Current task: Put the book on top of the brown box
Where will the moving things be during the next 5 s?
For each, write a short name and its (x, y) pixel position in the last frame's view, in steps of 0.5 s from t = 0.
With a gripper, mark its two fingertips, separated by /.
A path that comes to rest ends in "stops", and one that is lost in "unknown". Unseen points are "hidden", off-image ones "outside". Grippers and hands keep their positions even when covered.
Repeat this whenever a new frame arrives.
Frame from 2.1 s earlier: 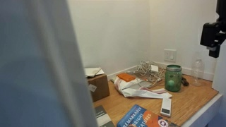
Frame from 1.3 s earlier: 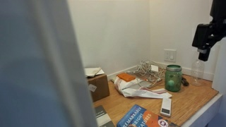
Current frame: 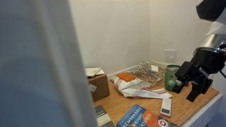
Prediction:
colorful hardcover book: (150, 126) (150, 126) (150, 126) (150, 126) (150, 126) (150, 126) (150, 126) (149, 126) (149, 126) (148, 126) (149, 115)
gripper: (188, 101)/(175, 92) outside/(189, 119) outside/(190, 122) outside outside outside outside outside outside outside outside

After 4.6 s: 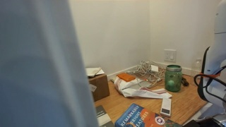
colorful hardcover book: (148, 126) (149, 112) (149, 98) (148, 88) (147, 85) (144, 78) (131, 60) (112, 52) (102, 54) (98, 59) (94, 63)
gripper: outside outside/(172, 126) (171, 109)/(172, 102) (170, 92)/(171, 85) (170, 93)/(172, 86) (167, 88)/(168, 81) (151, 64)/(151, 57) (124, 53)/(123, 47) (111, 56)/(110, 50) (110, 57)/(109, 51) (104, 66)/(103, 61)

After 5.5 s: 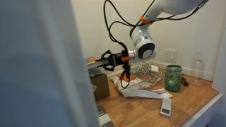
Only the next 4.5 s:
colorful hardcover book: (87, 64) (84, 66) (83, 68) (83, 69) (84, 70) stops
gripper: (97, 66)/(95, 61) (92, 70)/(91, 65) (92, 71)/(91, 65) (92, 73)/(89, 61) (93, 75)/(89, 62) (100, 72)/(93, 60) (113, 63)/(101, 54) (131, 50)/(117, 47) (147, 38)/(134, 41) (154, 35)/(139, 38)

